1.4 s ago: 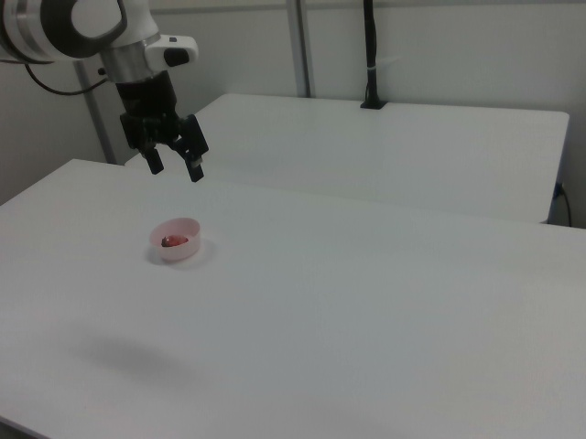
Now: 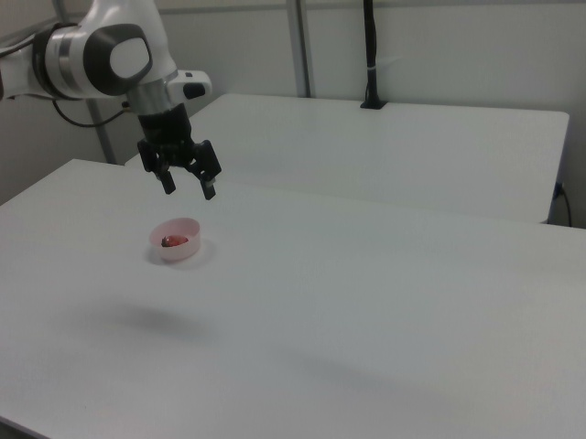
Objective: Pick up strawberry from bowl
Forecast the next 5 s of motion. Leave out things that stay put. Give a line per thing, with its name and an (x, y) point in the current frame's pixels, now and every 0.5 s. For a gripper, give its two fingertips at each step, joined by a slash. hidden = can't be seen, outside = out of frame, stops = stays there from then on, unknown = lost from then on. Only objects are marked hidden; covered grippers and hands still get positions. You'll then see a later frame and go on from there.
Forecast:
red strawberry: (175, 243) (175, 243) (175, 243) (175, 243) (175, 243) (175, 243) (174, 243) (176, 243) (190, 245) (204, 248) (212, 262)
gripper: (210, 198)/(173, 193) (193, 218)/(166, 209) (190, 234)/(176, 217) (178, 238)/(168, 221) (179, 245)/(170, 228) (182, 250)/(174, 235) (182, 246)/(177, 238) (183, 243)/(178, 235) (179, 210)/(174, 202) (194, 220)/(185, 216) (238, 269)/(224, 268)

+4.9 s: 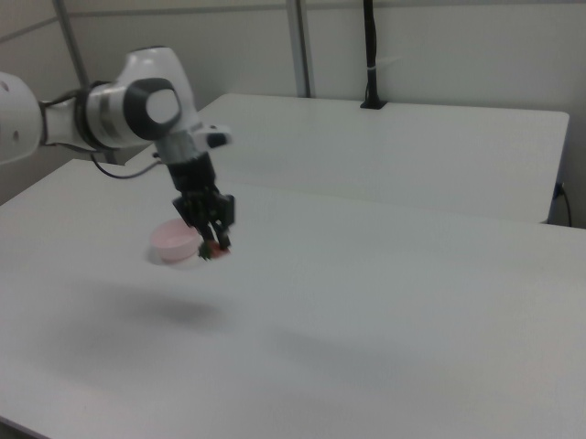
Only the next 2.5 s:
red strawberry: (214, 250) (205, 290) (196, 324) (189, 338) (188, 341) (186, 342)
gripper: (226, 249)/(213, 248) (235, 302)/(220, 301) (207, 319)/(191, 318) (219, 282)/(184, 279) (199, 185)/(164, 177) (192, 162)/(161, 151)

